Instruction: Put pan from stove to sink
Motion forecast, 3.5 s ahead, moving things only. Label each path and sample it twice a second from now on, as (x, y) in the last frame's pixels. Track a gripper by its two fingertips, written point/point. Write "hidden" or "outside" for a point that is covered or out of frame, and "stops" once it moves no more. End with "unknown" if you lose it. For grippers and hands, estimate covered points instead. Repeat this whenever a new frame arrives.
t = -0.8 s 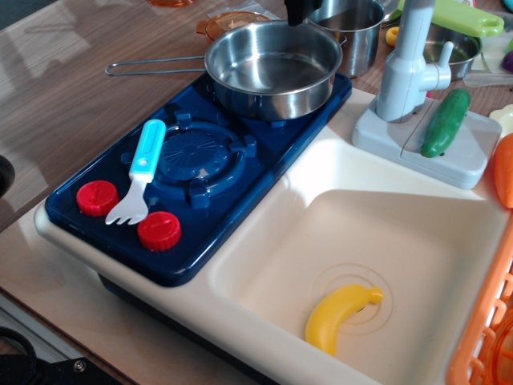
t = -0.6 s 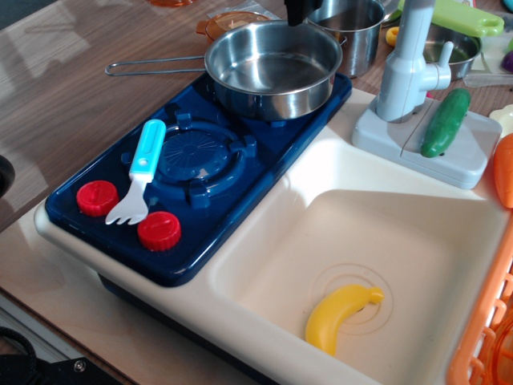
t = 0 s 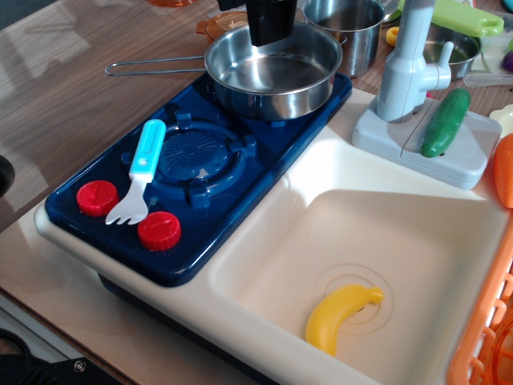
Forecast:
steel pan: (271, 70) (271, 70) (271, 70) (270, 67) (243, 63) (267, 86) (312, 158) (348, 215)
black robot gripper: (272, 43)/(261, 14) (245, 71)/(247, 37) (253, 105)/(254, 64) (258, 127)/(258, 91) (251, 112)/(250, 101) (287, 145)/(286, 130) (355, 212)/(340, 184) (409, 265)/(383, 227)

